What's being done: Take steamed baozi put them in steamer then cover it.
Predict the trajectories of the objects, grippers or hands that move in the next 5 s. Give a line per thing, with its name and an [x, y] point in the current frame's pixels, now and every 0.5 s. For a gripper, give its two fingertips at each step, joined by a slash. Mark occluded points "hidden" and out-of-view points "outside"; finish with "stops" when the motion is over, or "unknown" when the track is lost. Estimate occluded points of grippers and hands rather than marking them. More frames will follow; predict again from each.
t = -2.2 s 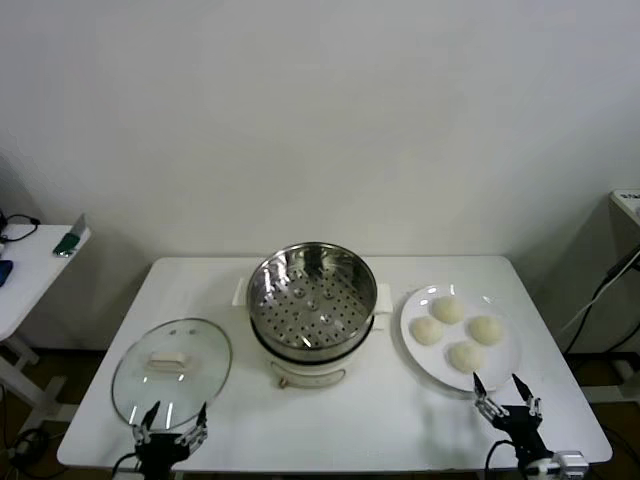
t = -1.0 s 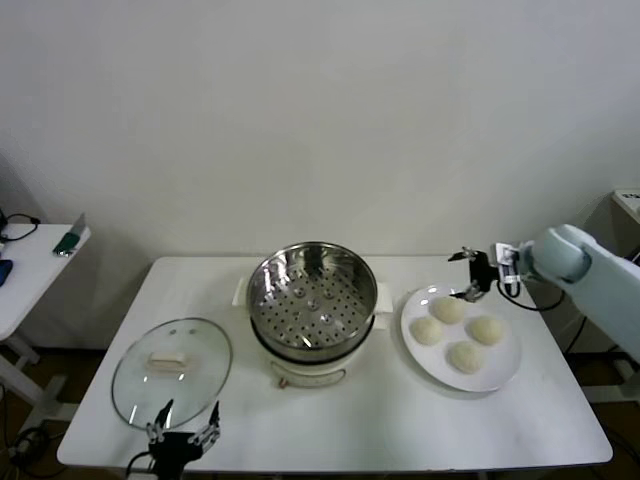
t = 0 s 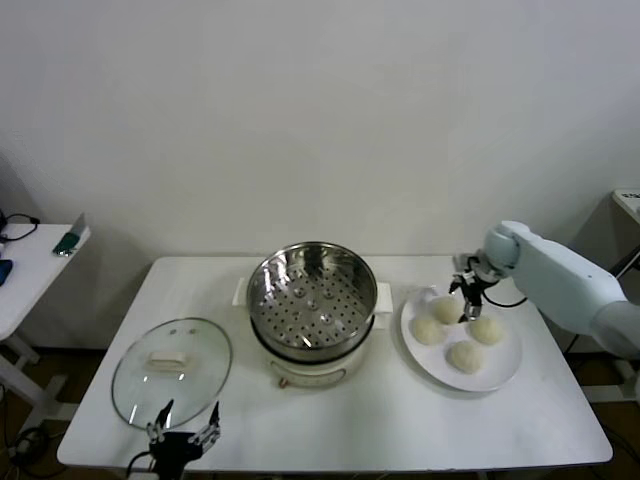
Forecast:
white baozi: [448, 310] [446, 309] [444, 294] [421, 281] [366, 278] [311, 275] stops
robot's left gripper: [172, 400]/[216, 401] [172, 399]/[216, 400] [173, 398]/[217, 398] [172, 392]/[216, 393] [167, 390]/[212, 391] [166, 389]/[211, 390] [165, 389]/[210, 390] [168, 388]/[212, 389] [170, 382]/[215, 383] [170, 384]/[214, 385] [169, 389]/[213, 390]
robot's right gripper: [452, 294]/[460, 324] [449, 295]/[455, 322] [447, 283]/[455, 308] [397, 221]/[416, 245] [310, 255]/[342, 266] [300, 269]/[330, 274] [299, 273]/[332, 279] [326, 242]/[361, 260] [428, 259]/[447, 293] [442, 298]/[450, 332] [434, 311]/[439, 344]

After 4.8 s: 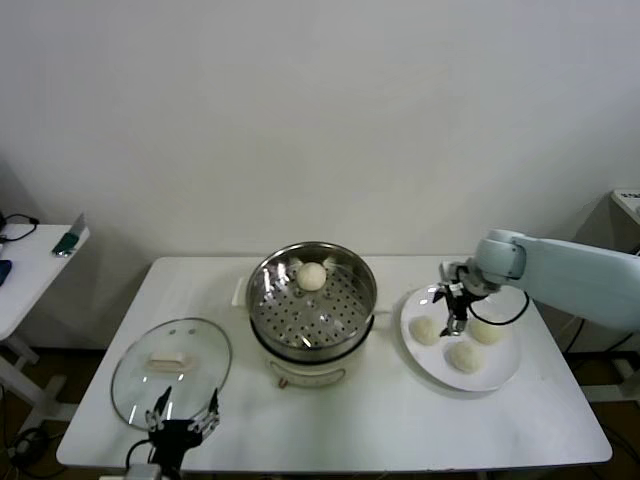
white baozi: [426, 330] [426, 330] [423, 328] [410, 279] [337, 253] [290, 283] [283, 298] stops
robot's right gripper: [437, 307]/[443, 340] [431, 313]/[435, 343] [429, 313]/[431, 334] [413, 243]/[417, 264] [321, 248]/[327, 273] [290, 276]/[296, 299] [283, 283]/[290, 311] [322, 260]/[333, 294] [446, 275]/[463, 309] [478, 325]/[492, 361] [468, 335]/[478, 370]

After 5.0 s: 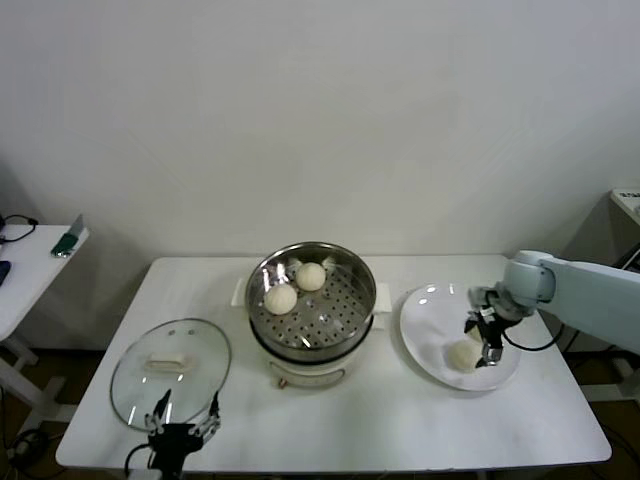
white baozi: [466, 356] [463, 354] [451, 326] [401, 263] [342, 299] [316, 317] [312, 323] [308, 329] stops
robot's right gripper: [468, 335]/[478, 370] [464, 340]/[471, 367] [455, 308]/[466, 333] [370, 238]/[396, 258] [309, 298]/[342, 304] [296, 327]/[327, 331] [289, 326]/[328, 332] [344, 270]/[381, 289] [456, 263]/[479, 294] [489, 294]/[506, 325] [487, 310]/[498, 342]

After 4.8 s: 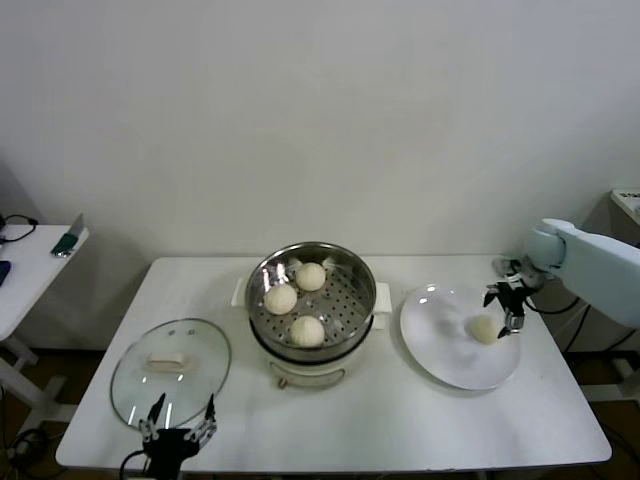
white baozi: [486, 329] [487, 325] [489, 321] [440, 276] [380, 257] [343, 285] [341, 301] stops
robot's left gripper: [164, 393]/[210, 393] [163, 394]/[210, 394] [162, 393]/[209, 393] [164, 389]/[210, 390] [166, 384]/[212, 385] [163, 383]/[210, 384] [163, 384]/[210, 385] [161, 383]/[209, 384] [160, 379]/[207, 380] [158, 364]/[206, 367] [145, 355]/[193, 362]
robot's right gripper: [489, 308]/[502, 340] [486, 313]/[496, 343] [491, 311]/[499, 335] [459, 249]/[468, 274] [367, 241]/[376, 269] [344, 276]/[351, 303] [344, 285]/[350, 314] [347, 267]/[355, 302] [358, 210]/[350, 244] [415, 209]/[388, 232] [482, 288]/[448, 299]

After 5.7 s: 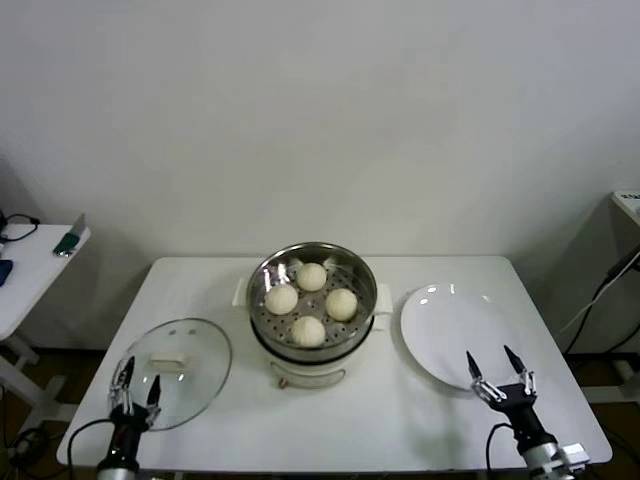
glass lid with white handle: [171, 374] [171, 374] [170, 374] [166, 365] [179, 331] [191, 296] [261, 292] [313, 293] stops
robot's left gripper: [133, 357]/[159, 374] [145, 348]/[159, 367] [154, 339]/[160, 352] [152, 341]/[153, 343] [129, 301]/[130, 303] [165, 262]/[167, 265] [243, 251]/[244, 254] [295, 254]/[296, 257] [300, 258]/[301, 261] [297, 261]/[298, 264] [296, 262]/[297, 266]
robot's right gripper: [506, 347]/[468, 352] [516, 360]/[476, 362] [521, 365]/[481, 366] [523, 364]/[483, 364] [524, 365]/[483, 365] [521, 363]/[480, 363] [523, 362]/[482, 362] [530, 361]/[488, 360] [535, 361]/[492, 359] stops

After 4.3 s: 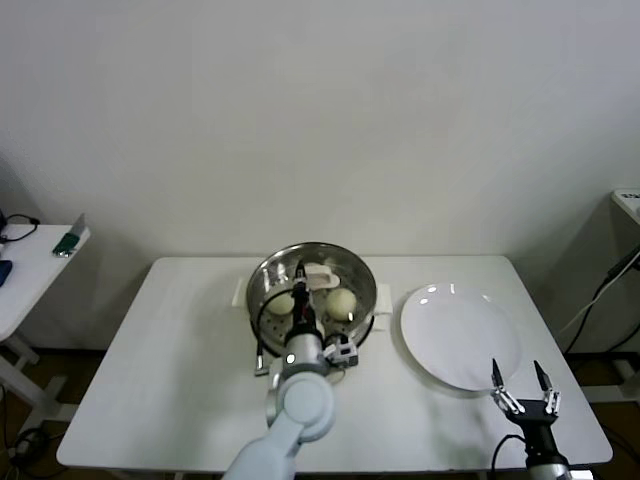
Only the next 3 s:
robot's left gripper: [299, 261]/[299, 264] [297, 261]/[297, 264] [296, 257]/[299, 271] [289, 253]/[302, 281] [190, 254]/[229, 274] [153, 307]/[197, 313] [134, 335]/[179, 336]
robot's right gripper: [536, 361]/[494, 359] [536, 363]/[493, 361] [534, 363]/[492, 361] [527, 363]/[486, 362] [529, 356]/[487, 355] [525, 354]/[483, 353] [521, 357]/[480, 357]

